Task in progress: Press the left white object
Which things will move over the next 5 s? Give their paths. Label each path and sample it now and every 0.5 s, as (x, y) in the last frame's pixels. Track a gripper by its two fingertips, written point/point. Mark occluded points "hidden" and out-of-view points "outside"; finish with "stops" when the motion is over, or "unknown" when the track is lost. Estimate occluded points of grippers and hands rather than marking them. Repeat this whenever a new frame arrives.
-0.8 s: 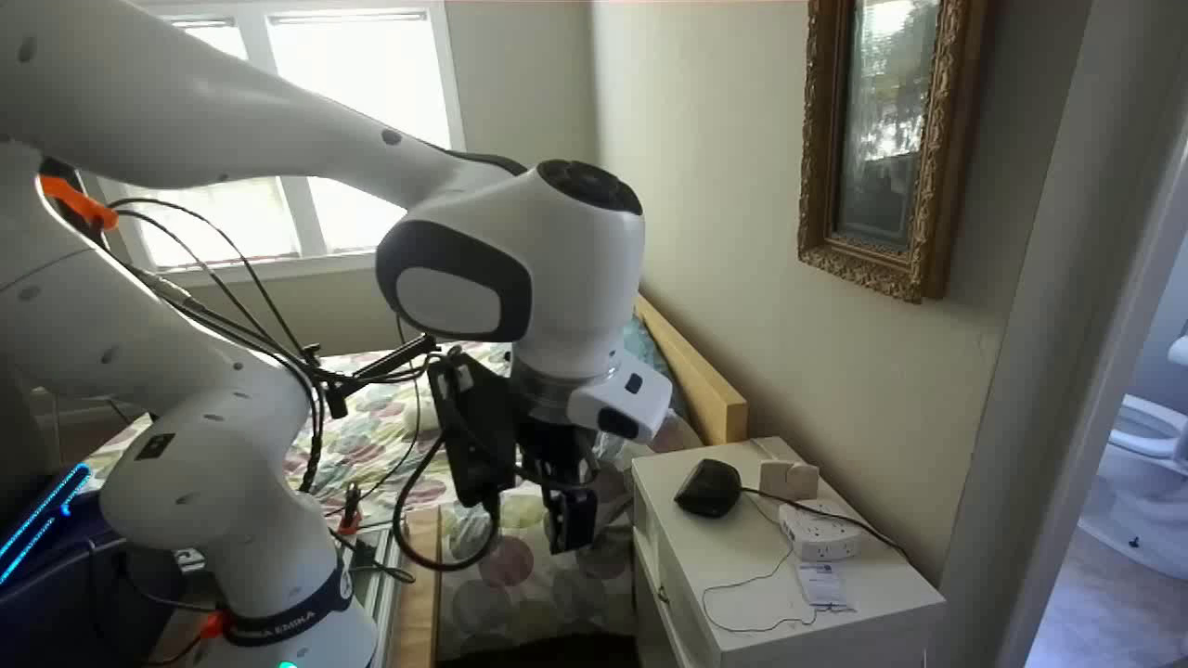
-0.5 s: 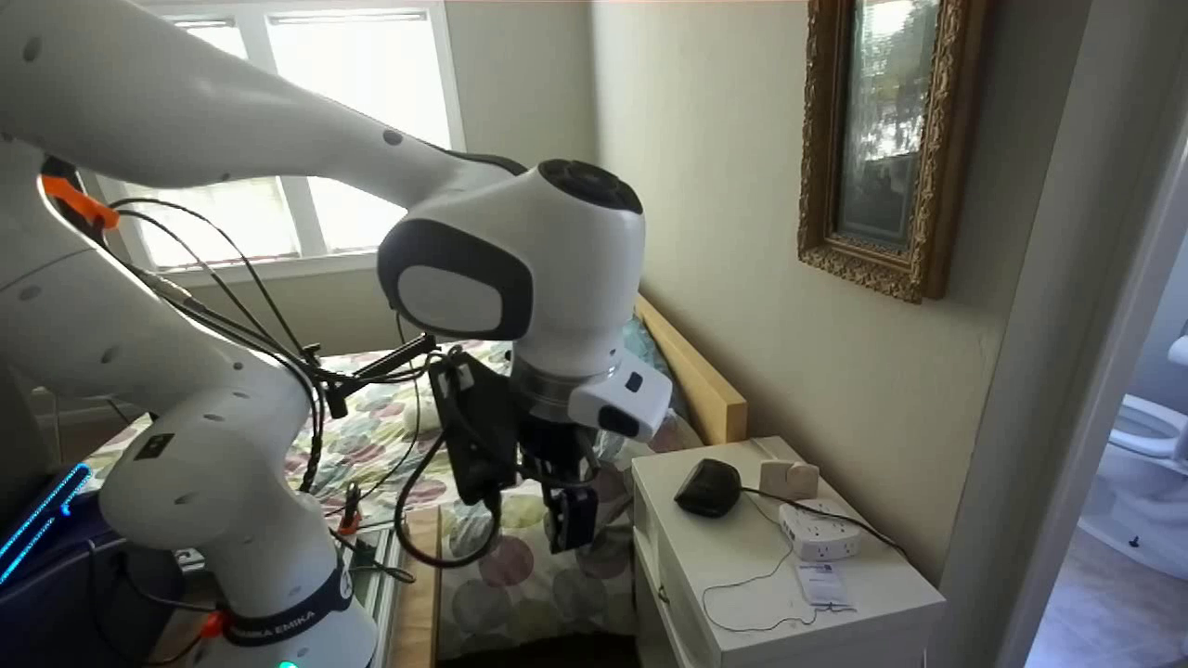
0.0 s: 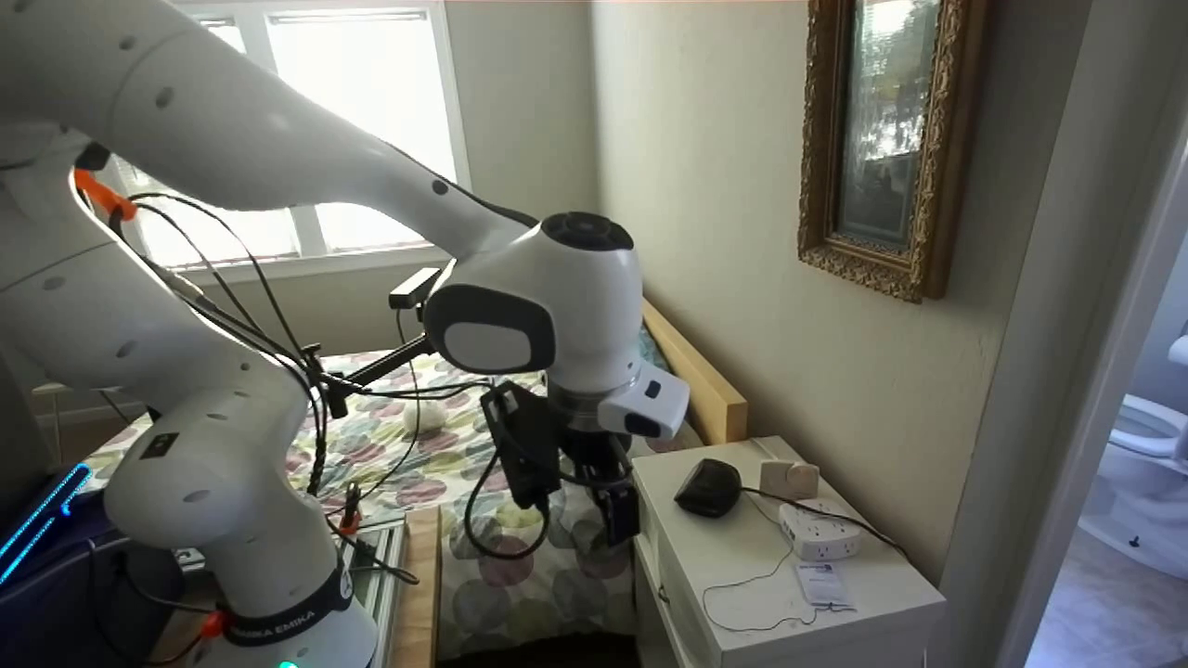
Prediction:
gripper: (613, 544)/(584, 487) (651, 506)/(630, 462) (710, 486)/(697, 445) (738, 474)/(729, 434) (746, 464)/(739, 425) (747, 464)/(739, 425) (746, 476)/(740, 437) (760, 478)/(755, 439) (769, 484)/(765, 445) (772, 484)/(769, 454) (773, 483)/(770, 455)

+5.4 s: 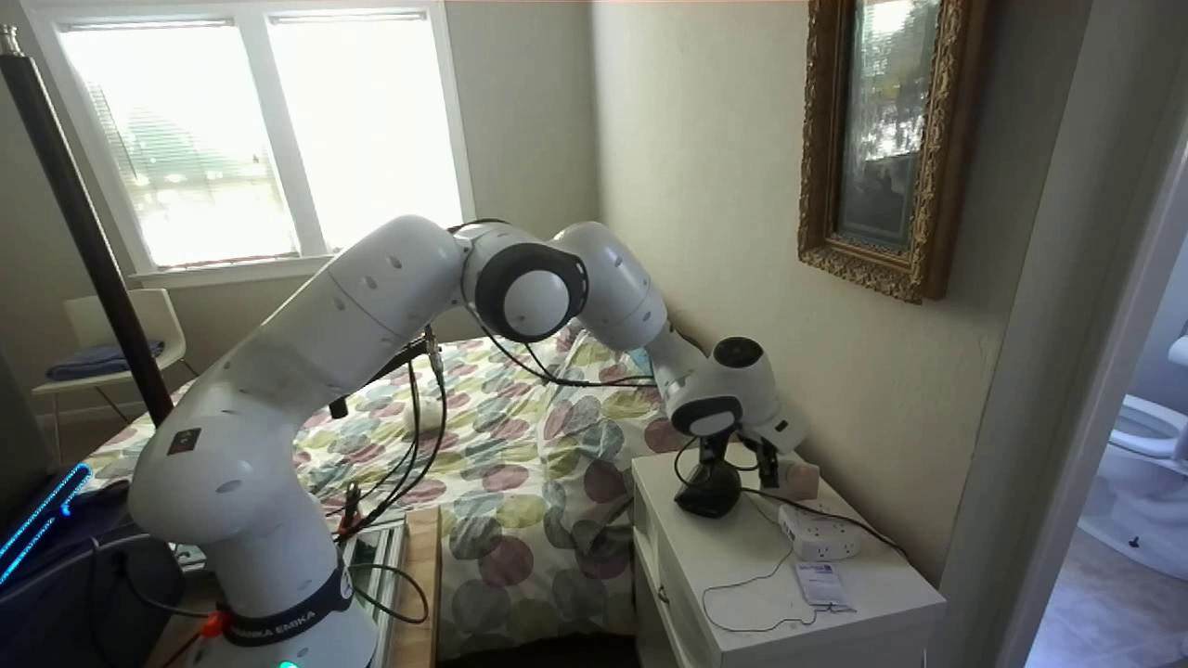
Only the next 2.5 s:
gripper: (774, 485)/(771, 457) (774, 485)/(772, 461) (776, 487)/(773, 459) (798, 480)/(790, 443) (785, 461)/(784, 426) (761, 450)/(761, 418)

